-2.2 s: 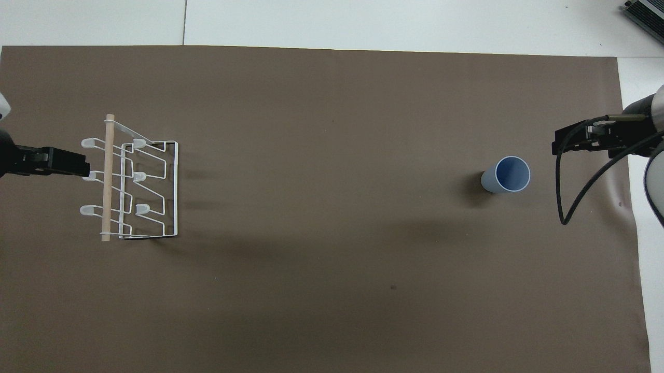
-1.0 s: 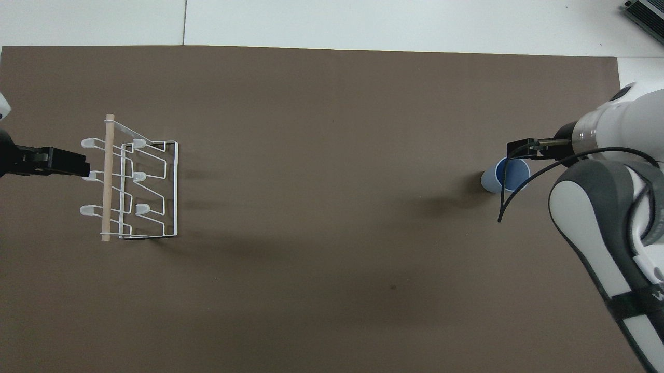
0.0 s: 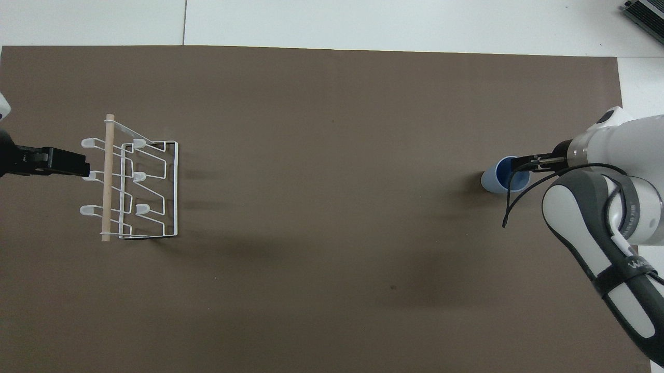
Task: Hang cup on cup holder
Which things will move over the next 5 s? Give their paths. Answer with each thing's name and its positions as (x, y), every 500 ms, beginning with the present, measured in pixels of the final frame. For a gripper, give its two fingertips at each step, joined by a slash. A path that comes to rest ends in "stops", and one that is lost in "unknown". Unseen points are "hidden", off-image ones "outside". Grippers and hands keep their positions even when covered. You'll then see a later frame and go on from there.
blue cup: (506, 175) (506, 175) (506, 175) (506, 175) (506, 175) (507, 169) (507, 153) (477, 145) (409, 144) (326, 148) (215, 159)
robot's left gripper: (84, 169)/(28, 169) (84, 169)/(28, 169) (84, 169)/(28, 169) (84, 169)/(28, 169) (84, 169)/(28, 169) (84, 169)/(28, 169) (84, 169)/(28, 169) (88, 172)/(32, 171) (116, 166)/(69, 187) (135, 120)/(128, 178) (139, 109)/(143, 173)
robot's right gripper: (551, 165)/(512, 167) (548, 172)/(510, 174) (547, 173)/(510, 174) (535, 173)/(511, 175) (520, 174)/(519, 174) (523, 168)/(521, 169) (524, 147)/(522, 148) (479, 136)/(476, 137) (391, 145)/(388, 146) (314, 144)/(311, 145) (243, 157)/(240, 157)

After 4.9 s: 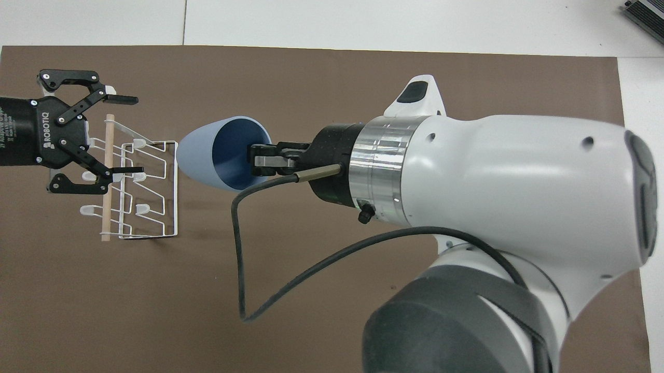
blue cup: (225, 153) (191, 174) (192, 174) (196, 170) (197, 172) (199, 173) (200, 174) (193, 177) (164, 184) (125, 174) (91, 146)
robot's left gripper: (134, 103)/(140, 165) (135, 123)/(137, 193) (136, 135)/(140, 207) (156, 125)/(169, 193) (176, 135)/(186, 203) (185, 144)/(193, 201) (186, 147)/(193, 200) (178, 148)/(185, 200) (148, 158)/(148, 205) (101, 146)/(91, 189) (74, 114)/(54, 153)
robot's right gripper: (257, 153)/(253, 153) (223, 172)/(220, 172) (223, 173)/(220, 173) (229, 168)/(225, 168) (227, 170)/(224, 170) (230, 173)/(227, 173) (231, 173)/(228, 173) (260, 164)/(225, 163) (322, 153)/(272, 147) (445, 137)/(402, 139) (519, 164)/(473, 167)

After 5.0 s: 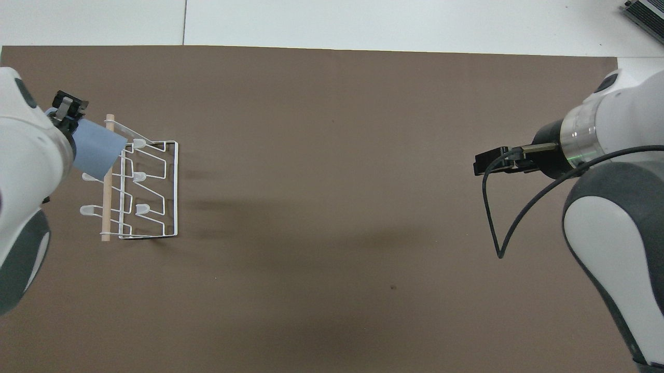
blue cup: (91, 146) (110, 141) (107, 136) (108, 136) (109, 134) (103, 128) (101, 124) (108, 127) (114, 130) hidden (155, 148)
robot's left gripper: (74, 114)/(54, 153) (114, 113)/(87, 143) (111, 111)/(84, 140) (118, 115)/(91, 143) (121, 115)/(93, 142) (110, 105)/(83, 133) (114, 108)/(87, 134) (122, 112)/(96, 137) (127, 105)/(93, 139) (133, 90)/(102, 127) (141, 100)/(100, 129)
robot's right gripper: (519, 164)/(473, 167) (541, 199)/(494, 197) (552, 197)/(501, 195) (559, 201)/(507, 199) (581, 207)/(527, 202) (594, 204)/(539, 198) (607, 205)/(552, 197) stops

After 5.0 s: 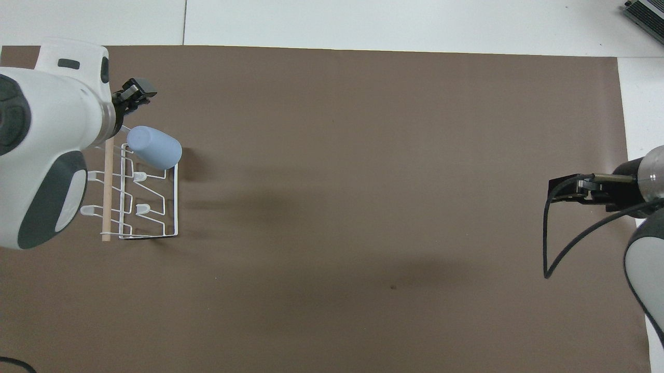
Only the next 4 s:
robot's left gripper: (141, 100)/(100, 129) (125, 146)/(70, 152) (90, 157)/(31, 159) (70, 152)/(9, 153) (71, 162)/(9, 163) (61, 177)/(1, 180) (62, 179)/(2, 181) (68, 175)/(8, 177) (70, 176)/(11, 178)
robot's right gripper: (607, 205)/(551, 197) (607, 205)/(551, 197) (607, 205)/(551, 197) (607, 205)/(551, 197) (607, 205)/(551, 197) (607, 205)/(551, 197) (606, 205)/(550, 196) (600, 204)/(545, 197) (579, 205)/(527, 198)

